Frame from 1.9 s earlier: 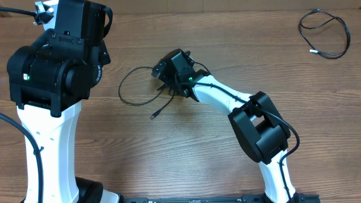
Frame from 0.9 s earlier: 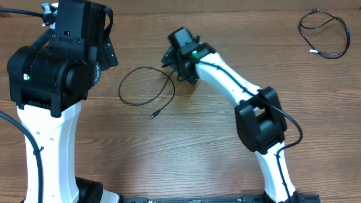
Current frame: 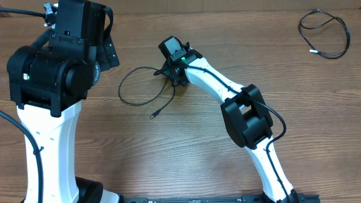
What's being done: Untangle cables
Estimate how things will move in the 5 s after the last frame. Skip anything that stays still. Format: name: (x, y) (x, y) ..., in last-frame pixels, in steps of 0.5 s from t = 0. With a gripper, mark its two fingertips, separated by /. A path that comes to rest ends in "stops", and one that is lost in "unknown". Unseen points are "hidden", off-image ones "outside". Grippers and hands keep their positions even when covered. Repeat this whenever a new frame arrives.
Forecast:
thin black USB cable: (157, 89) (157, 89) (175, 80) (222, 80) (276, 83) (309, 87) (309, 93) stops
robot's left gripper: (57, 60)/(100, 49) (57, 60)/(100, 49) (57, 60)/(100, 49) (58, 61)/(101, 49) (62, 61)/(105, 50) (64, 61)/(107, 51) (78, 59)/(118, 51) (79, 57)/(120, 49) (78, 59)/(120, 53) stops
robot's right gripper: (168, 71)/(180, 77) (173, 74)/(173, 74) (193, 49)/(193, 49) outside outside outside (339, 61)/(355, 75) (311, 38)/(332, 48) (232, 59)/(251, 48) (241, 63)/(260, 73) (249, 71)/(268, 85)

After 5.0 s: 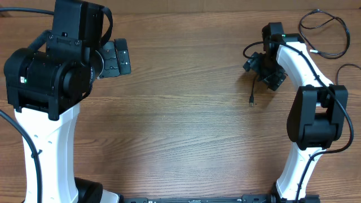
thin black USB cable: (310, 92) (310, 92) (309, 92) (328, 80) (334, 78) (336, 80) (337, 82) (338, 76) stops
robot's left gripper: (78, 60)/(120, 55) (78, 60)/(120, 55) (78, 60)/(120, 55) (78, 60)/(120, 55) (78, 60)/(120, 55) (78, 60)/(120, 55) (78, 47)/(121, 43) outside outside (11, 73)/(70, 66) (13, 145)/(66, 131)
robot's right gripper: (249, 71)/(268, 85) (249, 78)/(264, 89) (255, 83)/(255, 83) (293, 33)/(293, 33) outside outside outside outside outside (277, 69)/(323, 31) (290, 180)/outside

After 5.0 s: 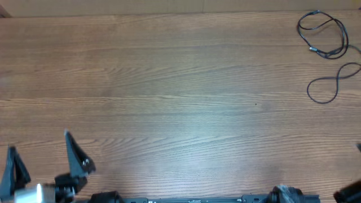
robot's left gripper: (13, 145)/(66, 131) (10, 153)/(64, 139) (15, 151)/(67, 138) (16, 151)/(68, 138) (18, 150)/(70, 137) (23, 148)/(73, 136) (43, 139)/(87, 132) (59, 113)/(99, 112) (77, 112)/(112, 111) (89, 121)/(119, 118) (88, 121)/(118, 118)
robot's right gripper: (290, 180)/outside (304, 86)/(347, 86) (261, 102)/(290, 98) (278, 112)/(304, 123) (274, 131)/(300, 143) stops

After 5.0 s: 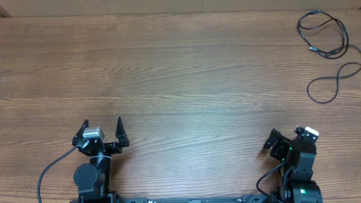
robot's right gripper: (274, 131)/(300, 144) (274, 131)/(300, 144) (274, 131)/(300, 144) (278, 113)/(305, 125) (277, 110)/(304, 118) (268, 111)/(299, 113) (265, 113)/(298, 111) stops

